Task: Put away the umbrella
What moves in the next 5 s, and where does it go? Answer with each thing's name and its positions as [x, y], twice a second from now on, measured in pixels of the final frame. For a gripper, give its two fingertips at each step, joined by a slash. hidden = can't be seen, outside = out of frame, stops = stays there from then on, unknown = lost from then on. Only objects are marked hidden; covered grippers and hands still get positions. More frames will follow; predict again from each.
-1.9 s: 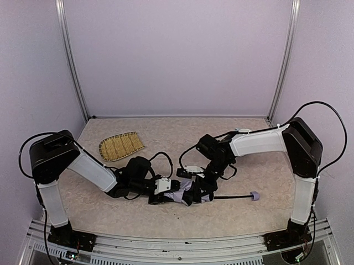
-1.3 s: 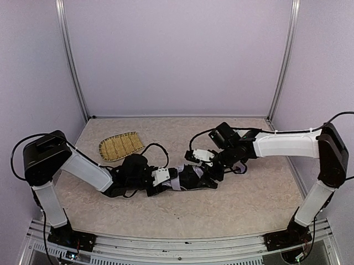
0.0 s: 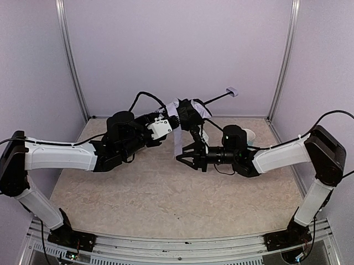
lavender and black folding umbrella: [189, 113] [185, 104] [194, 107] [203, 128] [201, 142] [190, 160] [192, 174] [191, 177] [188, 178] [179, 177] [174, 175]
robot's left gripper: [162, 112]/[168, 124] [158, 106]/[165, 118] [161, 98]/[167, 108] [175, 115]/[172, 129] [171, 130]/[168, 141] [173, 160]/[169, 169] [165, 163]/[161, 175] [169, 175]/[166, 186] [162, 170]/[164, 180] [152, 161]/[154, 171] [147, 159]/[149, 170]
robot's right gripper: [177, 157]/[179, 152] [177, 154]/[177, 154] [190, 162]/[190, 162] [197, 132]/[197, 132] [200, 125]/[200, 125] [180, 149]/[180, 149] [178, 161]/[178, 161] [180, 162]/[180, 162] [191, 170]/[195, 162] [218, 162]/[229, 153] [226, 143]/[238, 135]

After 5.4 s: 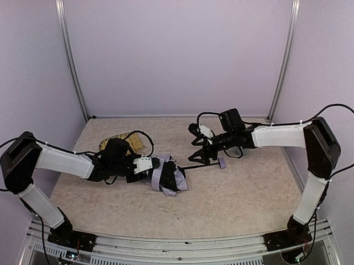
lavender and black folding umbrella: [173, 173] [173, 173] [172, 170] [170, 146] [172, 123] [172, 116] [171, 115] [170, 116] [185, 107] [183, 116] [174, 161]
robot's left gripper: [148, 163]/[150, 174] [148, 162]/[150, 173] [141, 153]/[147, 172] [117, 125]/[138, 141] [147, 119]/[153, 130] [160, 129]/[167, 139] [167, 137]/[173, 146] [171, 141]/[172, 144] [167, 149]/[167, 149] [158, 153]/[158, 153] [161, 147]/[161, 147]
robot's right gripper: [189, 160]/[192, 144] [187, 176]/[187, 167] [190, 170]/[190, 168] [197, 140]/[197, 138] [200, 111]/[201, 109] [200, 112]/[200, 110] [200, 112]/[201, 110] [198, 112]/[199, 110] [217, 104]/[218, 103] [214, 109]/[214, 107] [199, 168]/[199, 166]

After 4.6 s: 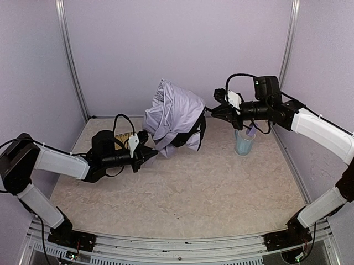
lavender and black folding umbrella: [181, 119] [173, 169] [173, 181] [175, 179] [176, 178] [179, 178] [186, 176] [192, 172] [194, 170] [192, 171] [192, 174]
robot's left gripper: [157, 151]/[157, 151] [163, 146]/[163, 146] [166, 149]/[166, 149] [154, 126]/[163, 139] [154, 117]/[162, 131] [171, 183]/[169, 203] [175, 175]/[175, 194] [186, 178]/[187, 190] [186, 179]/[188, 188] [186, 181]/[187, 188] [184, 182]/[185, 191]
robot's right gripper: [212, 114]/[212, 112] [200, 175]/[199, 172] [199, 196]/[199, 194] [203, 194]/[202, 192] [202, 194]/[202, 192] [201, 195]/[201, 194] [204, 192]/[204, 191] [213, 185]/[217, 170] [198, 195]/[198, 171] [197, 192]/[195, 173] [190, 185]/[190, 181]

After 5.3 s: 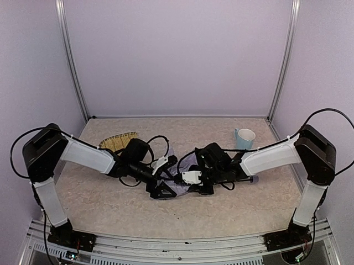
lavender and black folding umbrella: [191, 177] [193, 186] [194, 187] [200, 182] [200, 180] [199, 178] [197, 180] [195, 182] [195, 186] [197, 184] [199, 180]
robot's left gripper: [174, 180]/[176, 195] [172, 177]/[177, 204] [178, 184]/[178, 206] [183, 189]/[183, 198] [185, 191]/[186, 198] [185, 192]/[185, 197] [181, 193]/[181, 199] [163, 170]/[166, 193] [174, 179]/[174, 203] [178, 181]/[177, 196] [179, 184]/[179, 192]
robot's right gripper: [189, 190]/[189, 186] [193, 202]/[193, 199] [194, 200]/[193, 198] [198, 196]/[197, 190] [210, 187]/[212, 168] [201, 198]/[200, 176] [194, 192]/[194, 187] [194, 194]/[193, 190] [193, 195]/[192, 193] [193, 194]/[193, 192] [198, 189]/[200, 177]

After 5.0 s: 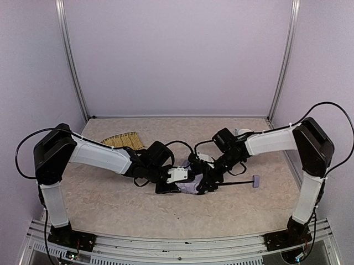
lavender and black folding umbrella: [199, 180] [198, 180] [197, 179] [196, 180] [195, 183] [195, 185] [196, 185] [191, 174] [185, 158] [179, 143] [181, 121]
robot's left gripper: [179, 184]/[179, 192] [181, 186]/[181, 191] [179, 189]/[179, 194] [165, 177]/[167, 197] [156, 154]/[165, 171] [175, 174]/[176, 199] [178, 175]/[178, 195] [183, 181]/[184, 193] [176, 174]/[180, 184] [161, 145]/[167, 155] [161, 115]/[168, 126]
robot's right gripper: [198, 189]/[200, 177] [205, 199]/[205, 174] [199, 189]/[198, 181] [199, 191]/[198, 184] [197, 194]/[196, 189] [194, 195]/[194, 191] [194, 194]/[193, 191] [198, 192]/[197, 187] [205, 170]/[208, 158] [203, 157]/[208, 145] [187, 157]/[190, 144]

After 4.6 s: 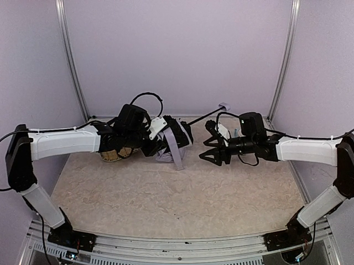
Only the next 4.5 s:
lavender and black folding umbrella: [177, 138] [182, 113] [184, 106] [183, 104] [183, 103] [191, 121] [194, 158] [195, 172] [195, 181] [193, 193]
robot's left gripper: [159, 136]/[166, 145] [161, 111]/[169, 123] [161, 103]/[169, 115] [161, 101]/[169, 112] [151, 98]/[159, 107] [169, 116]/[168, 129] [180, 158]/[171, 172] [177, 168]/[172, 179] [176, 180]/[174, 185] [176, 194]/[176, 197]
robot's right gripper: [200, 156]/[204, 144] [184, 157]/[187, 144] [179, 150]/[180, 146] [174, 153]/[174, 151] [177, 157]/[177, 156] [183, 133]/[183, 132] [185, 124]/[185, 124] [177, 151]/[177, 151] [173, 170]/[173, 169] [179, 188]/[179, 187]

